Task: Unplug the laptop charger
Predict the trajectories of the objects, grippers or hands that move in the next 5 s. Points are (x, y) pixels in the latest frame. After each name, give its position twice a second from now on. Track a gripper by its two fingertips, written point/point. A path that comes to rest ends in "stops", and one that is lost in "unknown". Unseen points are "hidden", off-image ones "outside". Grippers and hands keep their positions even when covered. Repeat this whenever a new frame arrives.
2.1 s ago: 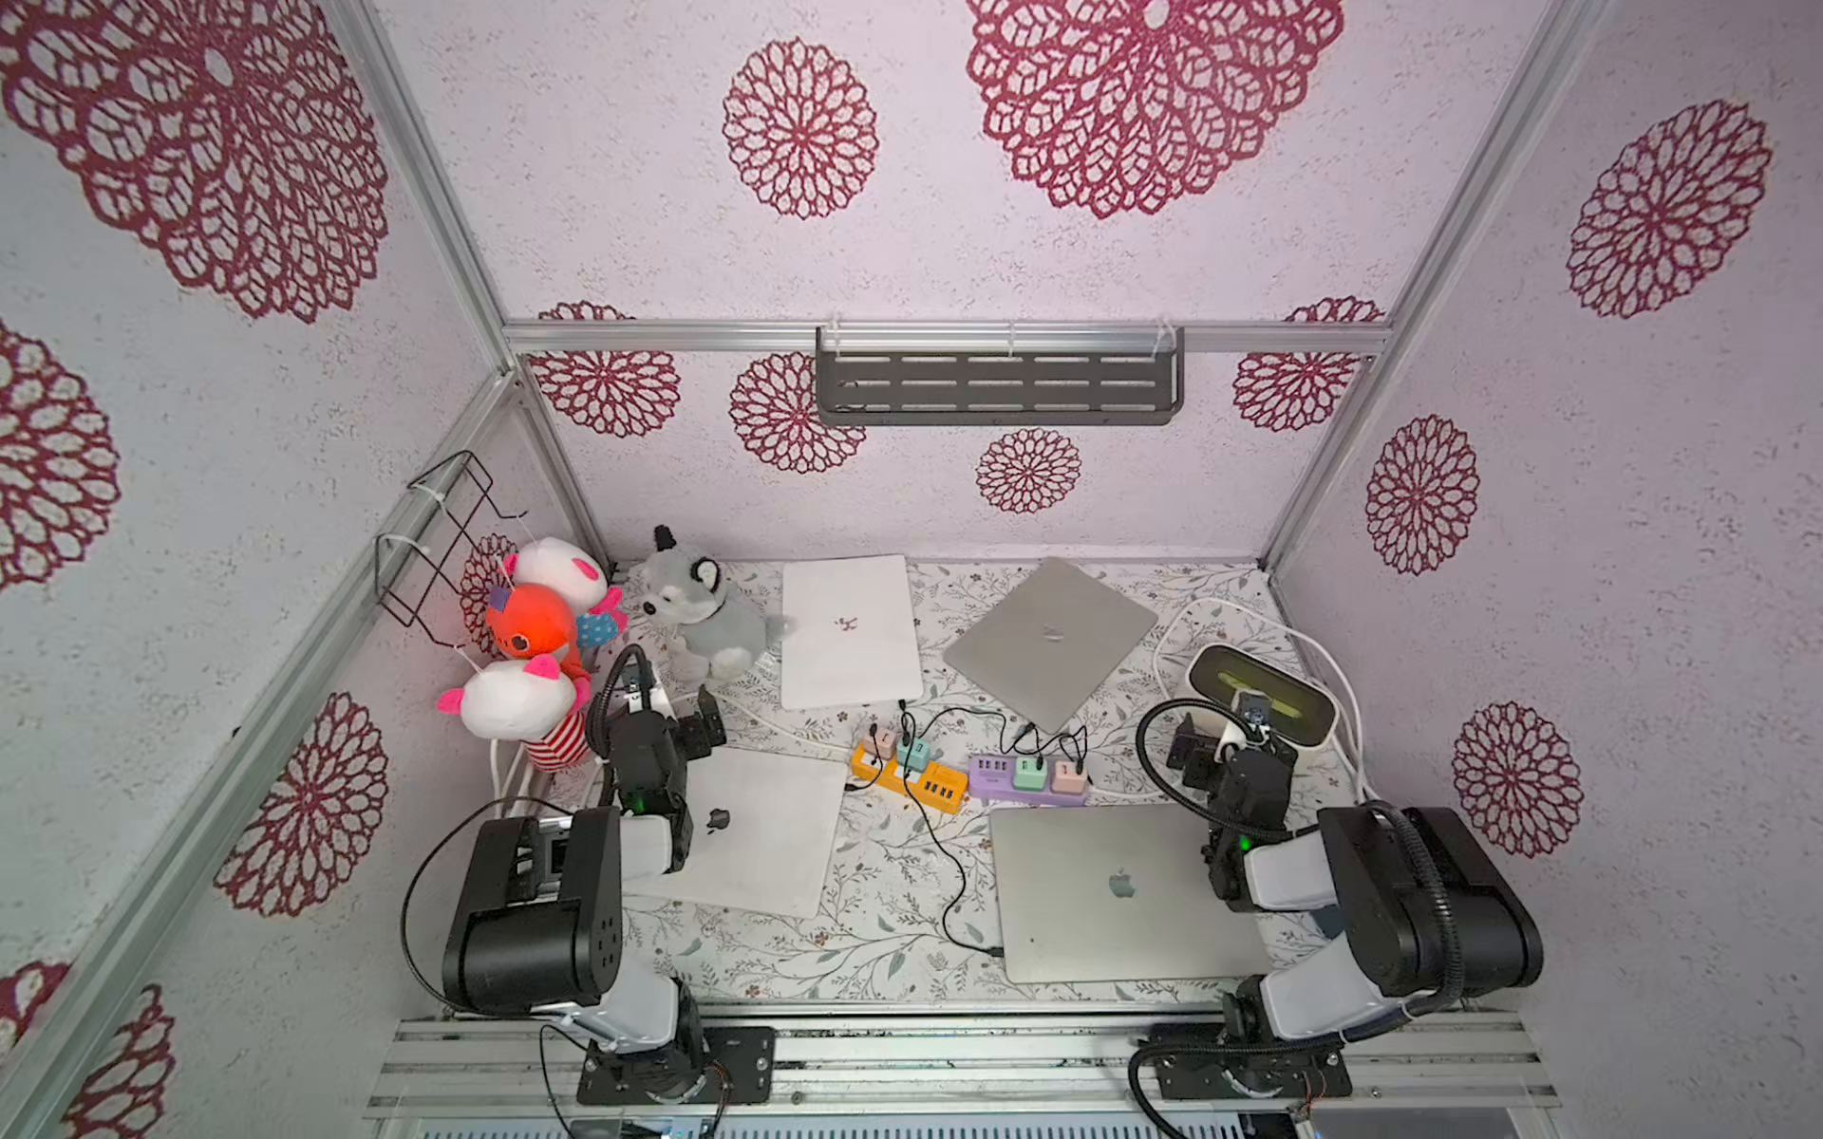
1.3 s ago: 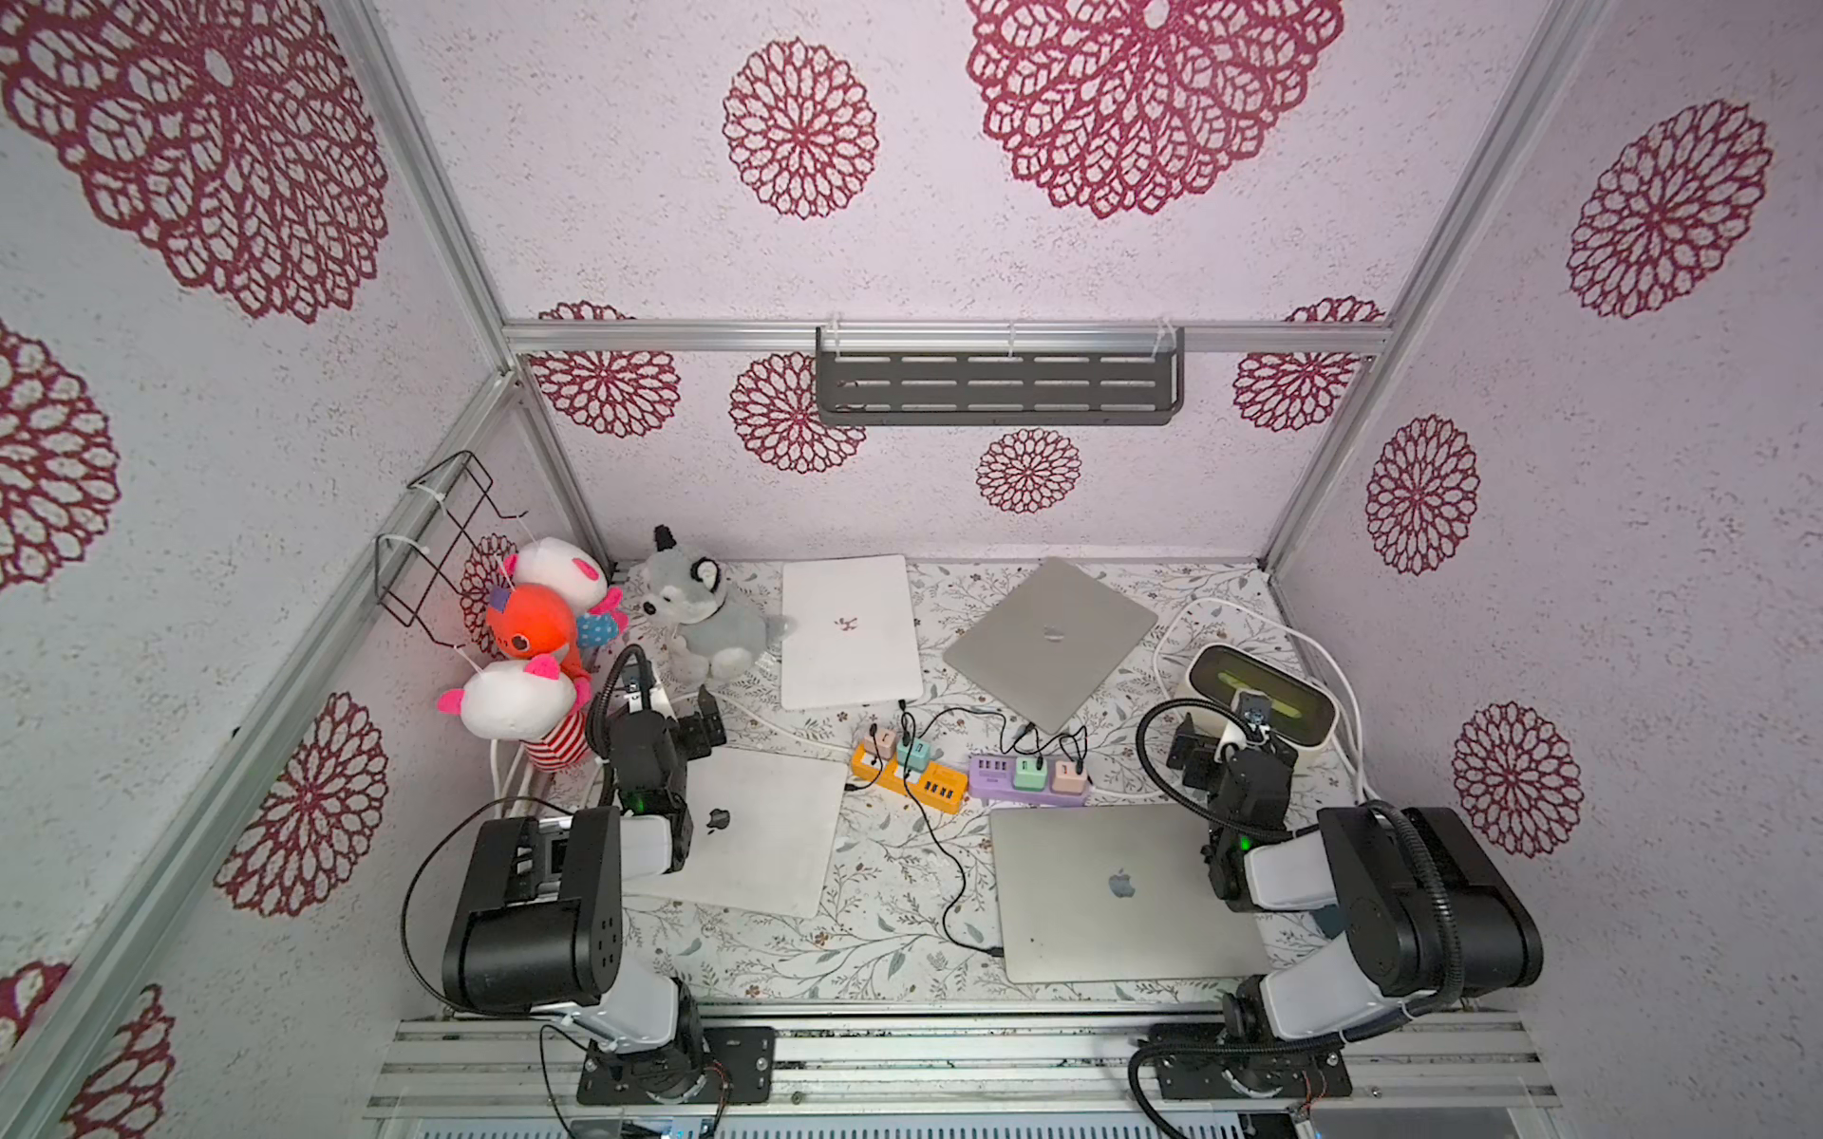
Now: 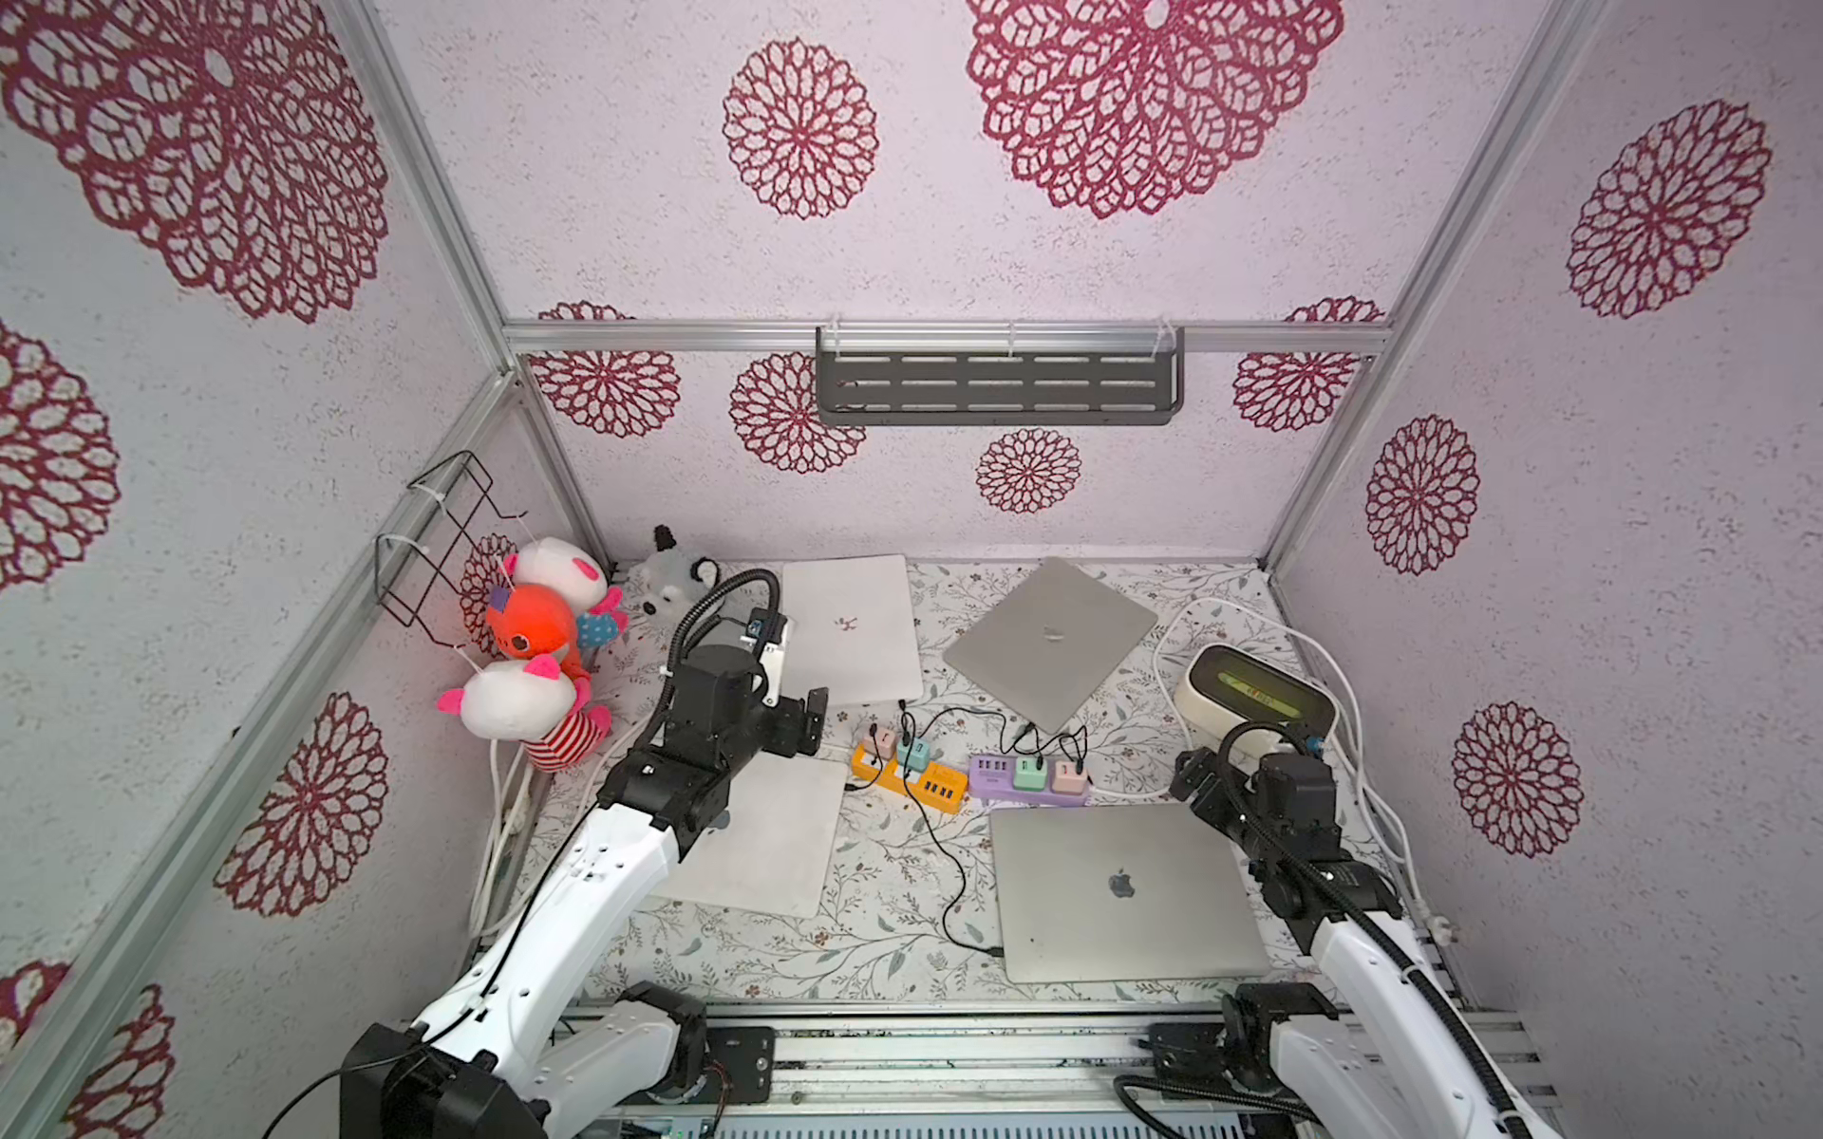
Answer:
robot's left gripper: (756, 675)/(826, 695) (861, 748)/(903, 789) (916, 797)/(941, 847) (940, 846)/(952, 891) (958, 879)/(964, 917) (977, 906)/(980, 936) (985, 923)/(989, 952) (990, 933)/(992, 960) (984, 942)/(985, 969) (976, 949)/(977, 976) (991, 939)/(992, 965)
robot's right gripper: (1179, 759)/(1238, 800) (1107, 813)/(1162, 845) (1072, 835)/(1126, 862) (1061, 851)/(1106, 871) (1059, 862)/(1091, 877) (1056, 875)/(1077, 885) (1053, 886)/(1069, 894) (1050, 893)/(1064, 900) (1046, 902)/(1060, 909) stops

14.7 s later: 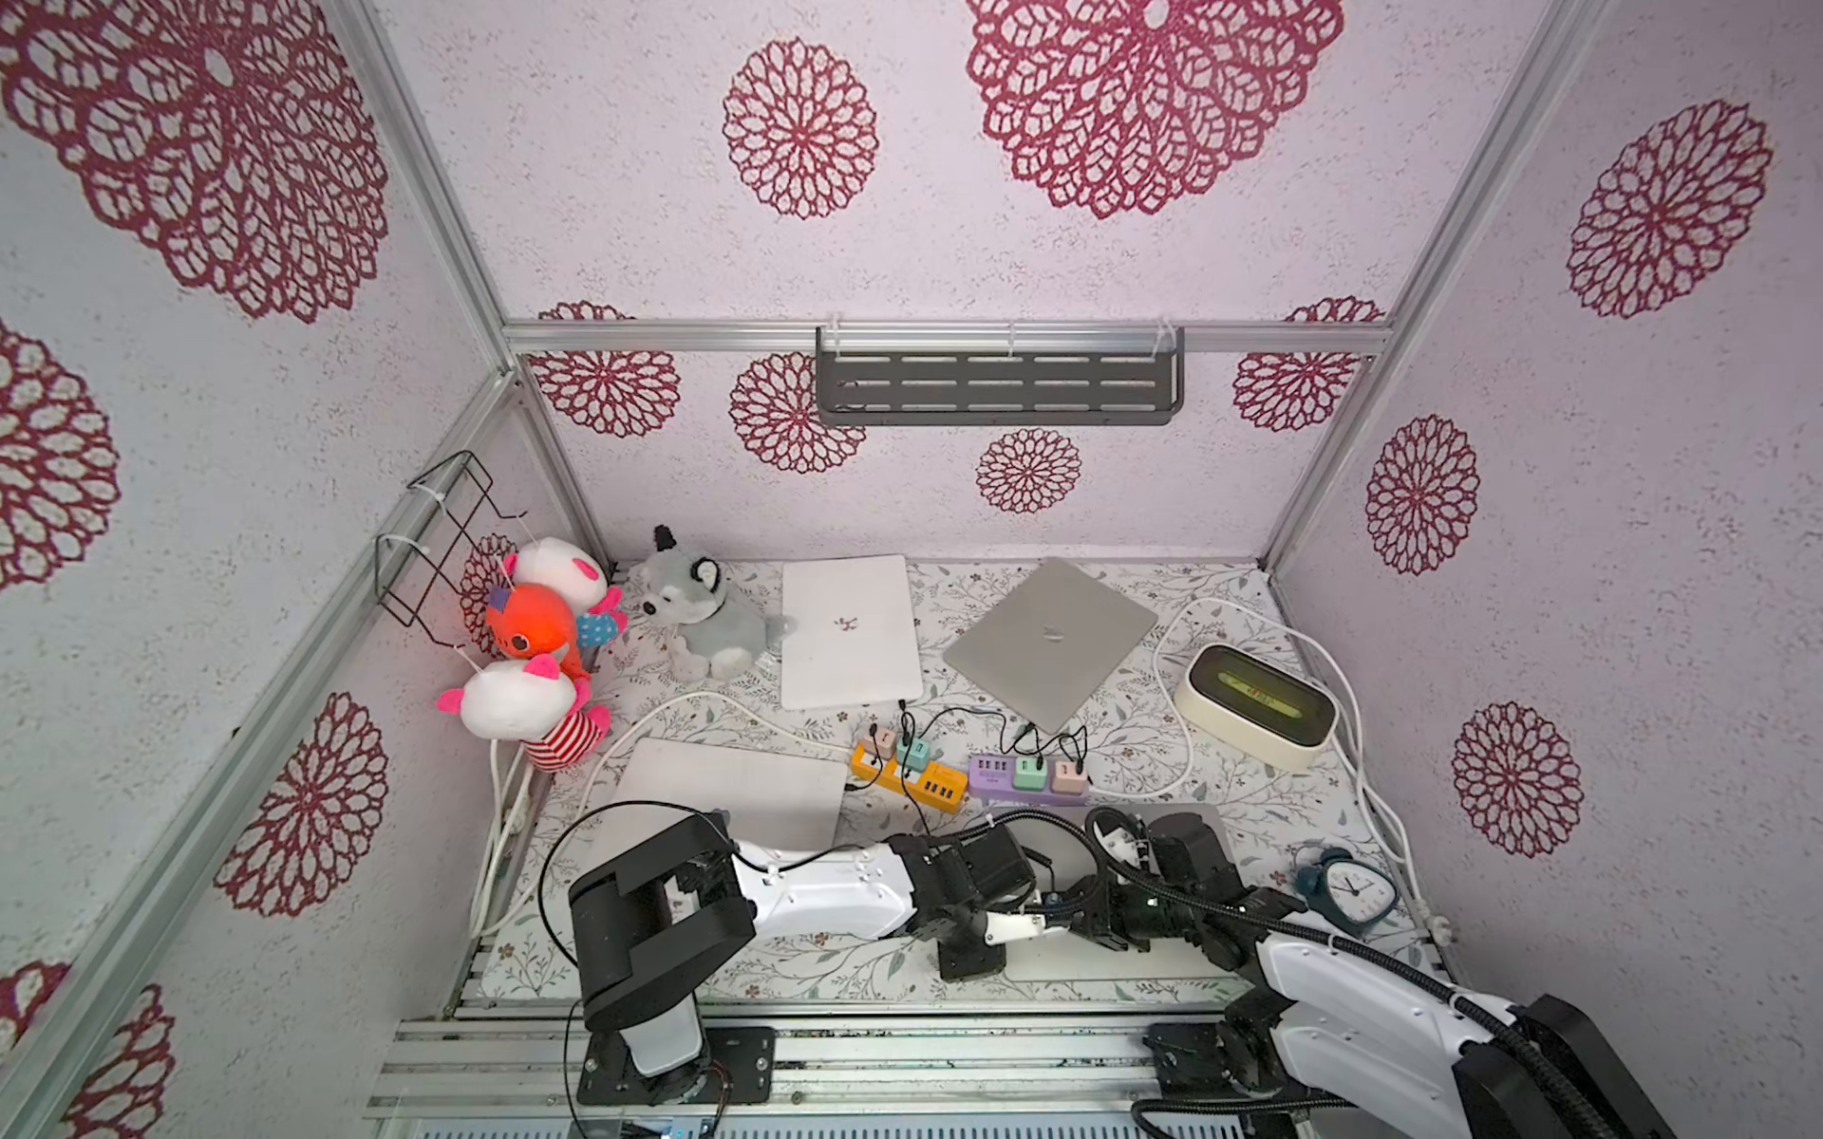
robot's left gripper: (992, 947)/(994, 958) (992, 948)/(994, 960) (992, 948)/(993, 960) (992, 949)/(994, 961) (983, 952)/(984, 961) (979, 937)/(983, 967) (951, 802)/(974, 841) (805, 700)/(840, 701) (811, 735)/(833, 727) (831, 749)/(846, 740) (837, 759)/(852, 750)
robot's right gripper: (1042, 917)/(1053, 922) (1042, 917)/(1052, 923) (1042, 917)/(1052, 923) (1040, 917)/(1051, 923) (1040, 917)/(1051, 923) (1041, 918)/(1052, 923) (1055, 889)/(1071, 894) (1022, 794)/(1044, 787) (960, 775)/(982, 755) (927, 759)/(946, 737) (914, 758)/(931, 737)

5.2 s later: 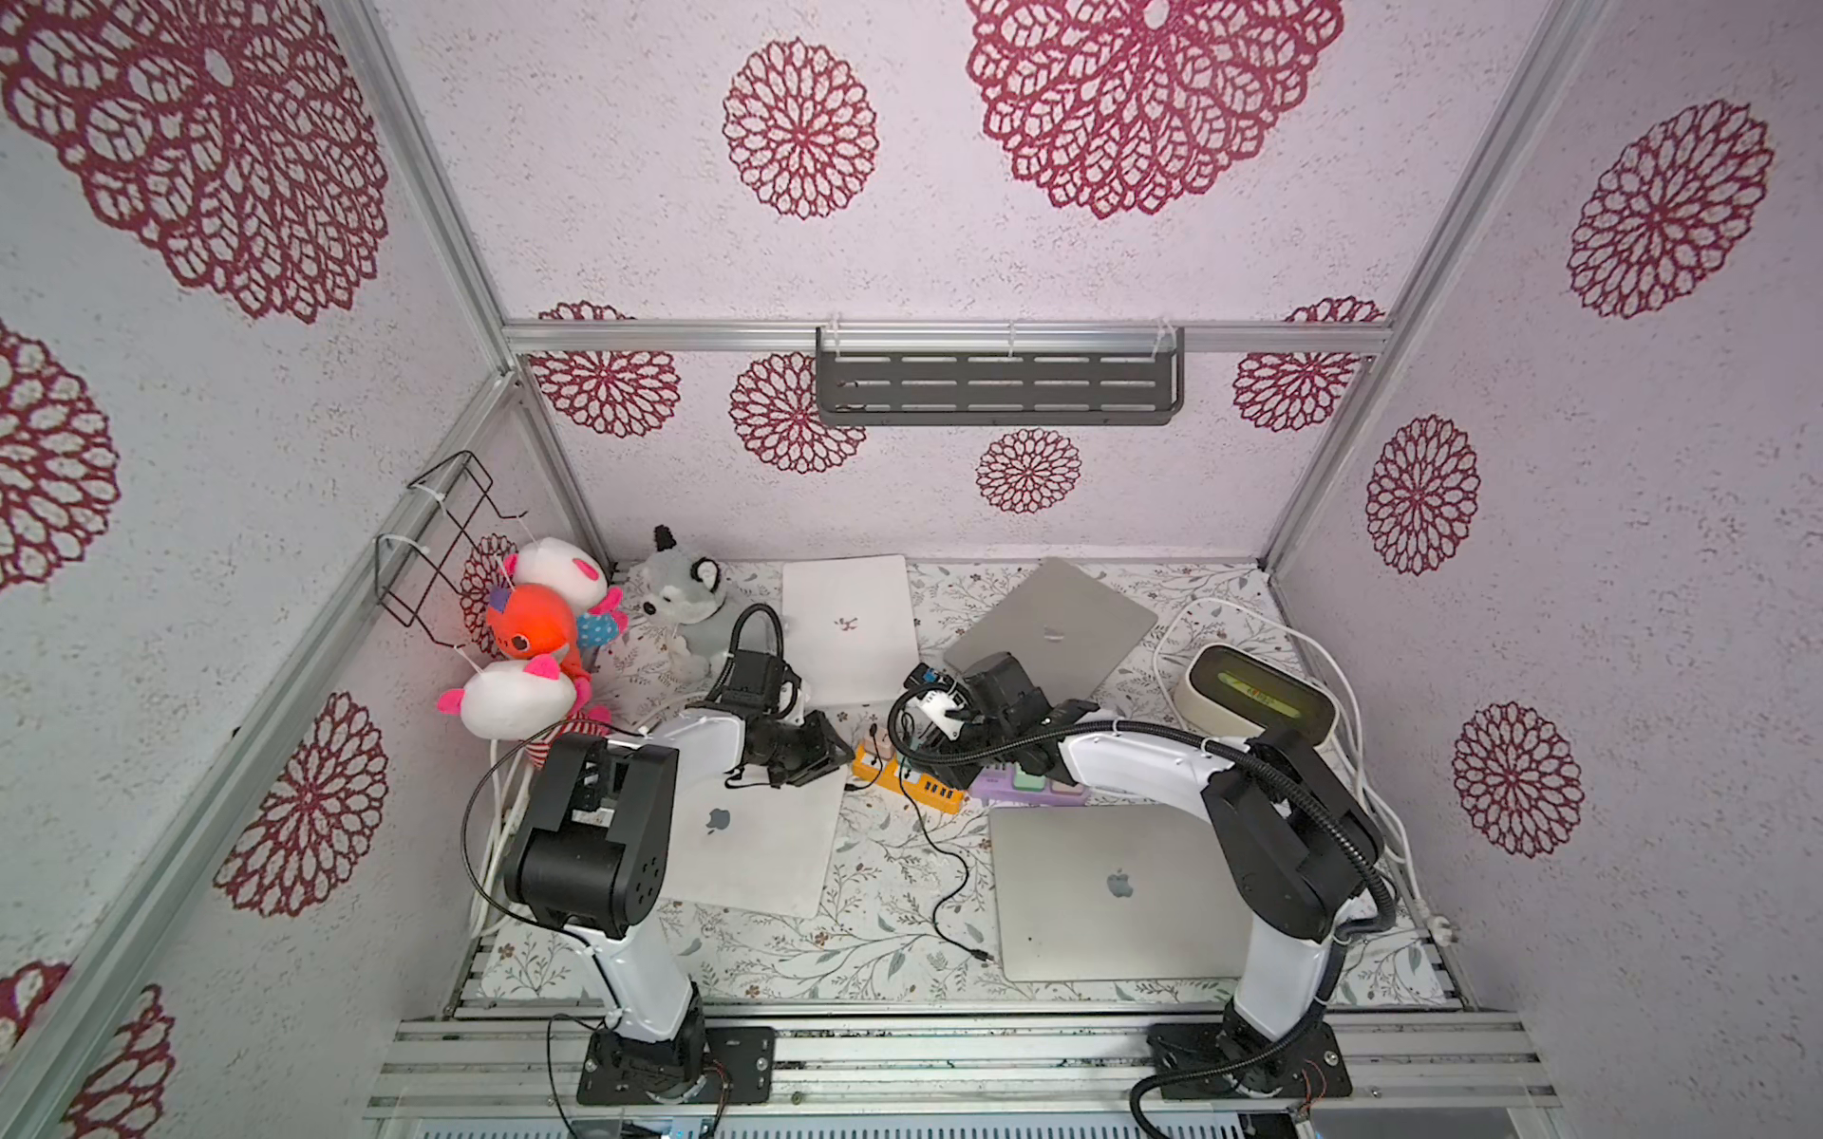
teal charger brick: (920, 757) (918, 757) (917, 757) (921, 757) (922, 756) (921, 749) (926, 749) (926, 748) (928, 742) (936, 752) (916, 796)
robot's left gripper: (840, 766)/(854, 757) (849, 765)/(862, 758) (851, 762)/(861, 757) (853, 761)/(863, 757) (855, 759)/(865, 755) (858, 757)/(868, 753) (860, 757)/(870, 754) (863, 756)/(872, 753) (864, 755)/(873, 753) (847, 775)/(860, 771) (803, 778)/(819, 772)
robot's right gripper: (912, 761)/(929, 740) (910, 757)/(925, 739) (911, 757)/(921, 743) (911, 756)/(922, 743) (913, 753)/(924, 740) (916, 752)/(927, 739) (916, 750)/(927, 738) (919, 749)/(931, 737) (913, 744)/(925, 733) (927, 745)/(939, 731) (919, 800)/(929, 787)

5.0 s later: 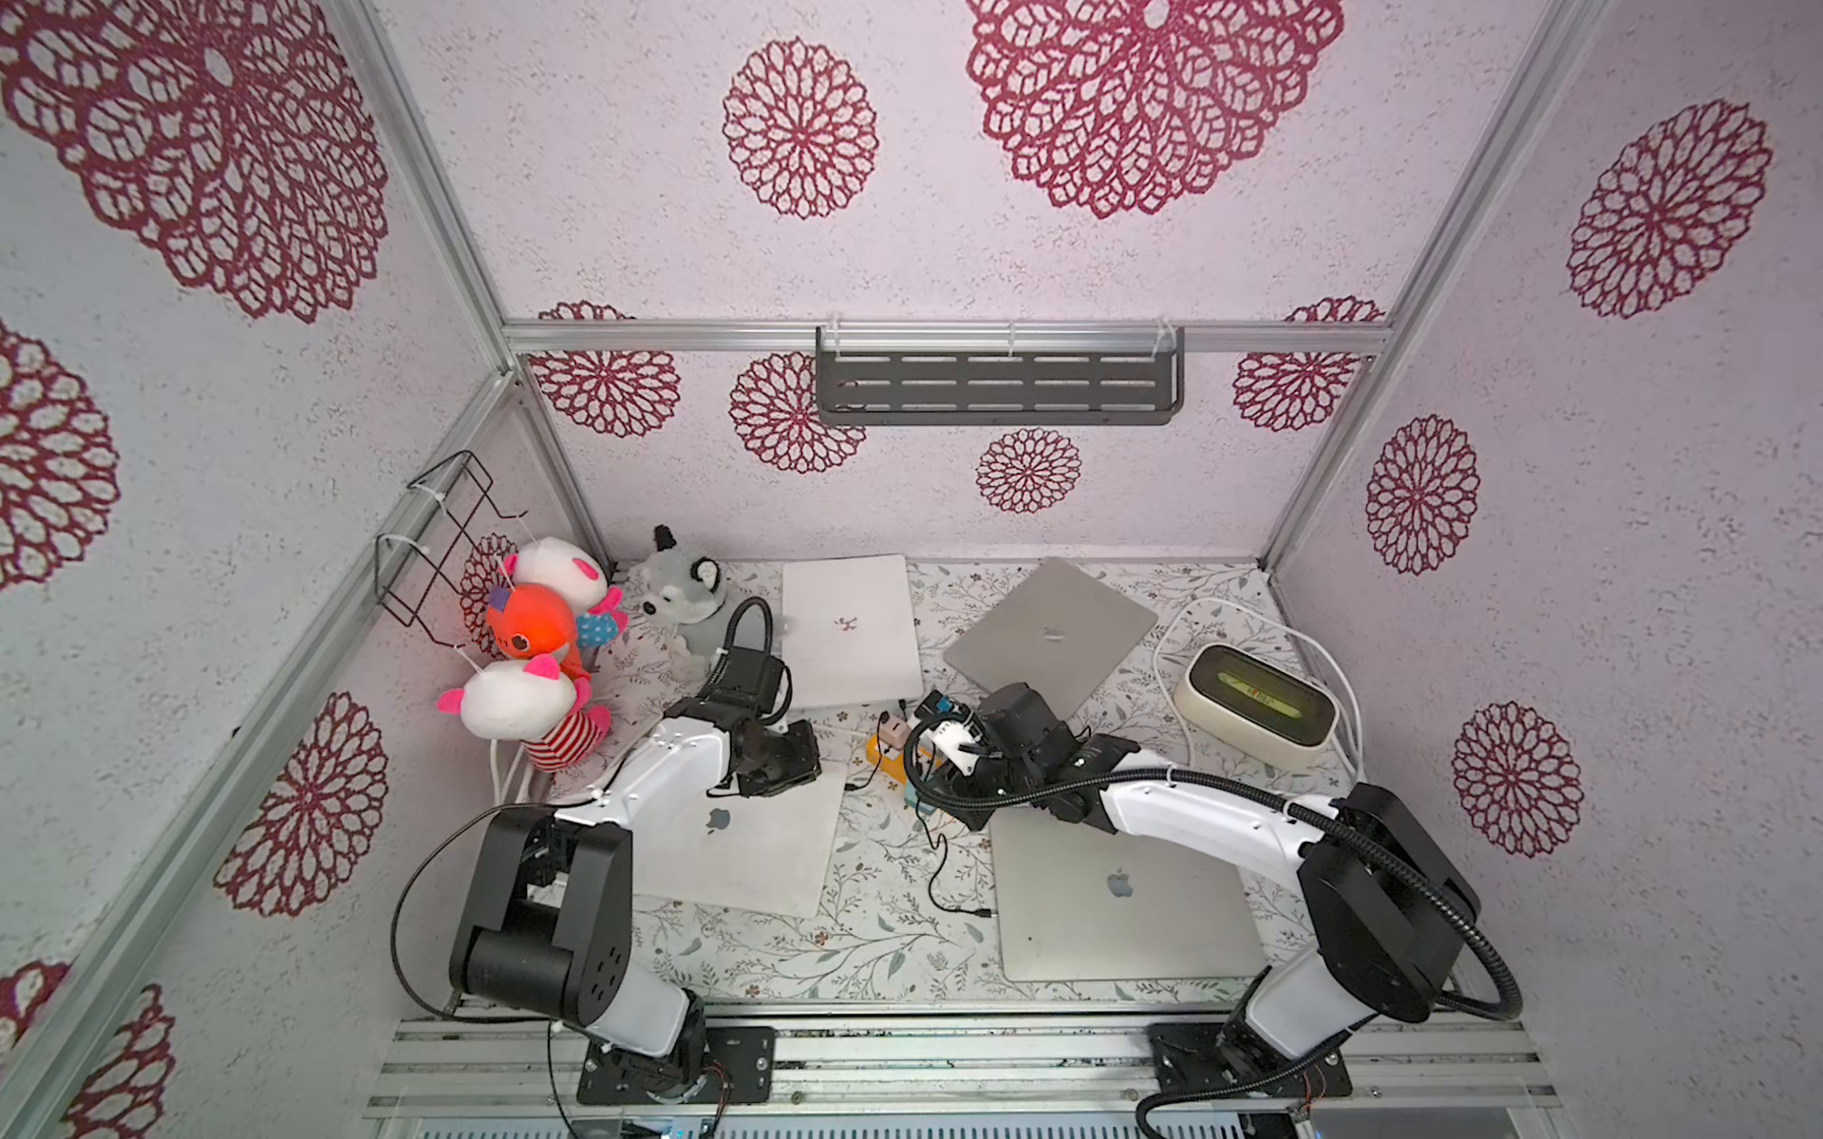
teal charger brick: (917, 794) (901, 824) (888, 854) stops
robot's left gripper: (805, 777)/(821, 771) (784, 793)/(801, 785) (773, 805)/(792, 797) stops
robot's right gripper: (919, 796)/(930, 783) (900, 828)/(909, 815) (886, 859)/(894, 847) (879, 861)/(887, 848) (895, 869)/(914, 846) (919, 834)/(944, 806) (888, 771)/(906, 747) (856, 766)/(865, 753) (853, 779)/(859, 766) stops

